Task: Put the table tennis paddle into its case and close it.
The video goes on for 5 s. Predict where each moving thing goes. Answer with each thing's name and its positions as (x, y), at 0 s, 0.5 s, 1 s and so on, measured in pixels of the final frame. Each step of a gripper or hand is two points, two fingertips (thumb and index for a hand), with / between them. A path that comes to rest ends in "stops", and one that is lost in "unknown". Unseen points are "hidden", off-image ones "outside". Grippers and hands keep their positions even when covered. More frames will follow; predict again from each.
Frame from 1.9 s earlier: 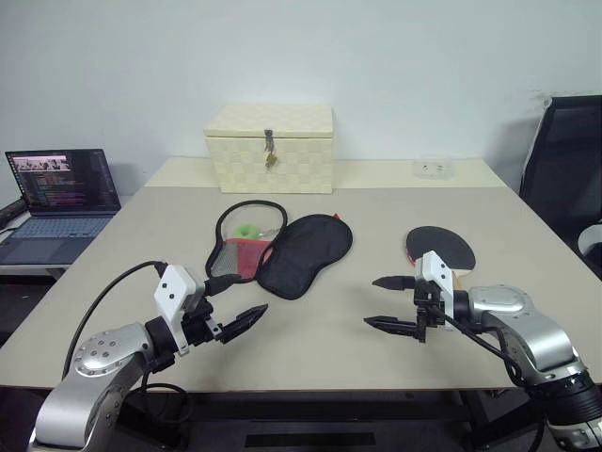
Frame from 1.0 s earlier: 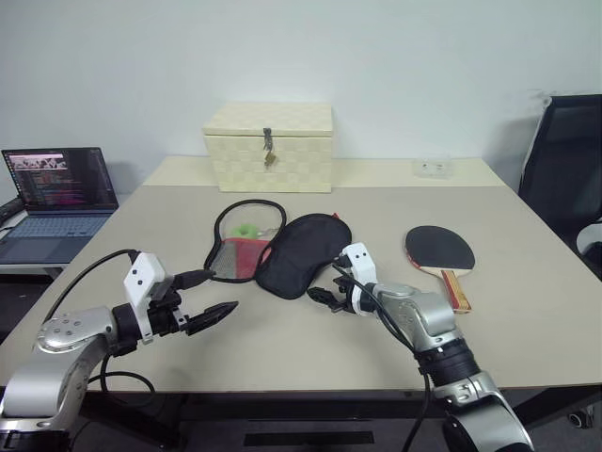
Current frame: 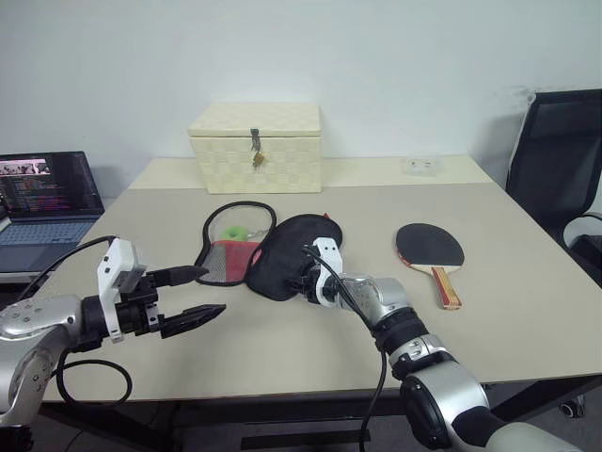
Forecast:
table tennis paddle: (433, 257) (437, 258) (441, 259) (441, 259) (441, 259) (441, 259) (441, 256) (429, 222) (362, 242) (364, 252) (363, 254)
black and red paddle case: (268, 251) (279, 256) (306, 269) (316, 269) (326, 270) stops
green plush zipper charm: (235, 235) (244, 236) (267, 239) (275, 240) (284, 241) stops
left gripper: (210, 270)/(227, 306) (235, 267)/(252, 303) (264, 263)/(277, 301) (272, 262)/(284, 300) (280, 262)/(291, 300) (283, 259)/(294, 296) (284, 257)/(295, 294) (276, 263)/(288, 299) (275, 263)/(287, 299) (274, 265)/(286, 301) (268, 265)/(280, 298)
right gripper: (293, 279)/(286, 283) (309, 282)/(306, 285) (364, 293)/(358, 297) (394, 284)/(379, 292) (425, 276)/(399, 286) (443, 276)/(417, 283) (450, 274)/(431, 278) (440, 245)/(429, 247) (374, 264)/(365, 267) (374, 272)/(363, 274) (383, 260)/(360, 264)

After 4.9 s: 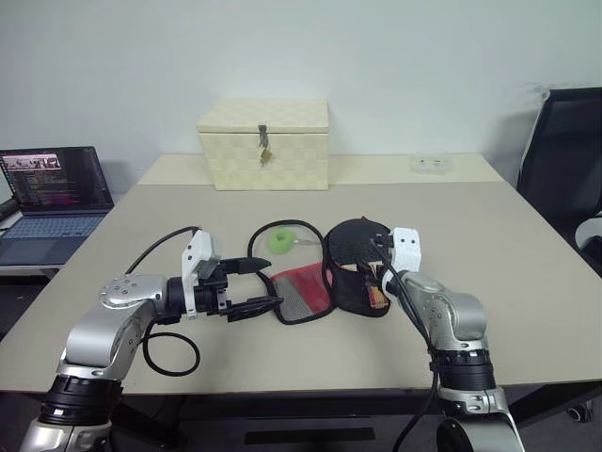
table tennis paddle: (362, 253) (364, 254) (367, 254) (372, 255) (368, 254) (368, 254) (369, 255) (363, 255) (351, 258) (328, 280) (321, 297)
black and red paddle case: (324, 269) (324, 269) (327, 269) (346, 263) (359, 262) (364, 265) (366, 266) (360, 266) (349, 268) (326, 293) (318, 313)
green plush zipper charm: (281, 241) (281, 241) (285, 240) hidden hidden (291, 240) (290, 240) (285, 241) (277, 244) (268, 249) (265, 255)
left gripper: (272, 264)/(284, 299) (256, 270)/(269, 296) (263, 274)/(267, 284) (304, 256)/(304, 260) (338, 238)/(337, 242) (302, 250)/(301, 253) (277, 257)/(277, 260) (279, 256)/(279, 259) (279, 272)/(279, 275) (288, 310)/(288, 314) (295, 330)/(295, 334)
right gripper: (379, 266)/(357, 266) (394, 244)/(367, 257) (395, 253)/(374, 273) (412, 253)/(390, 276) (422, 251)/(398, 270) (417, 255)/(392, 266) (401, 264)/(383, 269) (384, 270)/(375, 273) (368, 273)/(364, 278) (347, 296)/(343, 301) (342, 316)/(337, 321)

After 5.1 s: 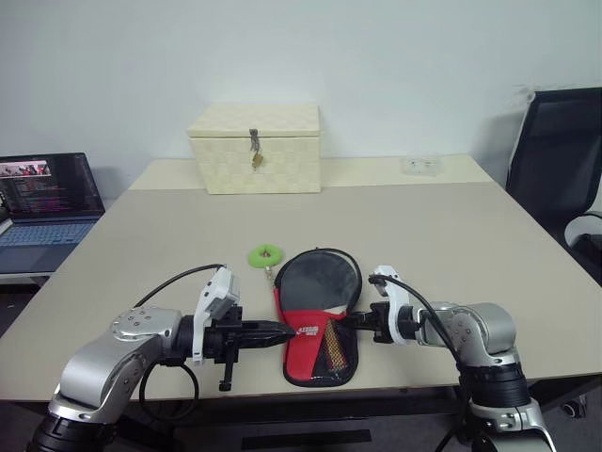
table tennis paddle: (322, 299) (325, 299) (325, 300) (327, 300) (329, 300) (331, 299) (331, 299) (331, 299) (331, 299) (334, 300) (338, 302)
black and red paddle case: (319, 315) (322, 316) (323, 317) (324, 317) (326, 317) (327, 317) (327, 317) (327, 317) (327, 317) (330, 317) (334, 319)
green plush zipper charm: (265, 256) (268, 256) (270, 256) (272, 255) (274, 255) (276, 254) (276, 254) (276, 253) (277, 251) (297, 231) hidden
left gripper: (295, 331)/(295, 334) (293, 331)/(293, 335) (294, 331)/(294, 334) (274, 313)/(276, 318) (253, 296)/(258, 301) (226, 271)/(240, 280) (243, 252)/(264, 262) (262, 253)/(285, 266) (275, 259)/(279, 262) (295, 236)/(298, 239) (328, 251)/(331, 254)
right gripper: (343, 318)/(339, 323) (345, 320)/(340, 325) (347, 321)/(342, 326) (337, 306)/(327, 317) (327, 291)/(311, 309) (320, 281)/(300, 304) (320, 285)/(299, 308) (323, 288)/(300, 312) (323, 284)/(301, 307) (333, 297)/(314, 321) (337, 309)/(318, 334)

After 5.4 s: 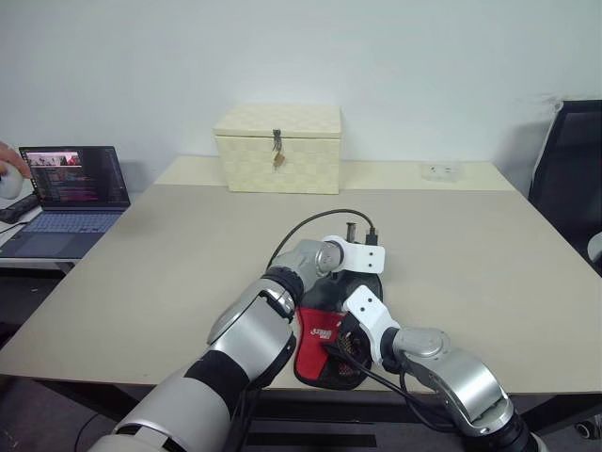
table tennis paddle: (341, 303) (341, 304) (338, 302) (328, 301) (335, 301) stops
black and red paddle case: (338, 320) (337, 320) (332, 318) (323, 316) (330, 316) stops
green plush zipper charm: hidden hidden (385, 285) (374, 278) (382, 276) stops
left gripper: (355, 263)/(357, 266) (379, 276)/(382, 279) (382, 285)/(386, 288) (353, 258)/(373, 266) (331, 256)/(349, 277) (309, 272)/(321, 301) (295, 300)/(298, 334) (300, 324)/(298, 364) (318, 336)/(314, 376) (314, 328)/(310, 367) (293, 312)/(291, 349)
right gripper: (340, 318)/(321, 345) (338, 319)/(319, 345) (332, 317)/(314, 343) (329, 314)/(309, 340) (363, 291)/(344, 319) (390, 283)/(371, 311) (400, 278)/(381, 304) (402, 273)/(382, 298) (404, 272)/(383, 296) (394, 282)/(375, 302) (377, 301)/(360, 313)
human hand: (5, 171)/(29, 176) (1, 188)/(10, 203) outside outside outside outside outside outside outside outside outside

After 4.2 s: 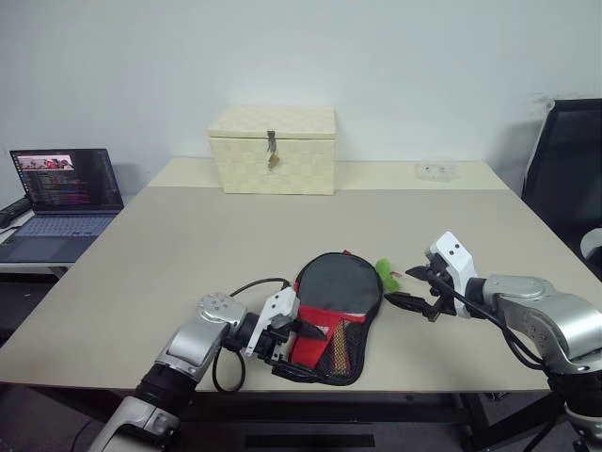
table tennis paddle: (340, 301) (339, 301) (338, 301) (337, 301) (340, 301) (343, 301) (346, 300) (342, 300) (347, 300) (347, 300) (355, 302)
black and red paddle case: (335, 316) (334, 316) (333, 316) (332, 316) (336, 316) (340, 316) (343, 316) (340, 316) (344, 316) (344, 316) (352, 317)
green plush zipper charm: (387, 275) (386, 275) (385, 274) (384, 274) (384, 272) (385, 269) (386, 267) (381, 265) (386, 266) (387, 264) (409, 293)
left gripper: (326, 338)/(321, 378) (305, 322)/(302, 360) (284, 305)/(284, 342) (268, 292)/(270, 328) (275, 290)/(277, 325) (282, 287)/(285, 323) (293, 282)/(295, 317) (328, 276)/(332, 309) (337, 283)/(342, 315) (338, 283)/(342, 315) (344, 285)/(349, 317)
right gripper: (404, 271)/(384, 296) (387, 290)/(369, 307) (370, 308)/(354, 318) (349, 323)/(343, 327) (362, 317)/(349, 325) (375, 312)/(355, 324) (389, 300)/(367, 319) (397, 258)/(373, 275) (380, 252)/(356, 263) (380, 257)/(375, 262) (402, 289)/(397, 293)

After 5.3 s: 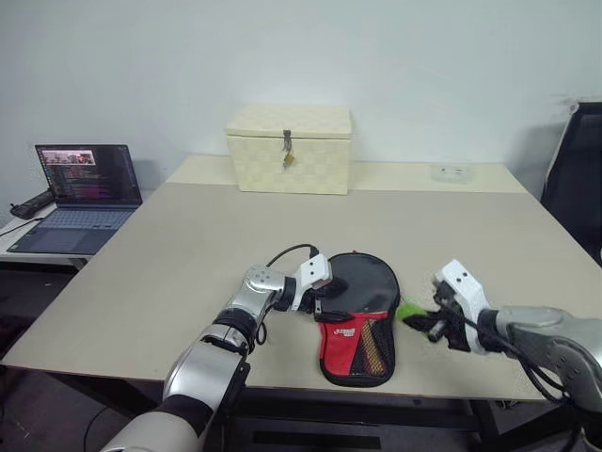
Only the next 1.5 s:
green plush zipper charm: (413, 315) (406, 382) (391, 421) (392, 421)
right gripper: (407, 317)/(403, 320) (404, 387)/(399, 393) (388, 428)/(383, 434) (399, 303)/(390, 329)

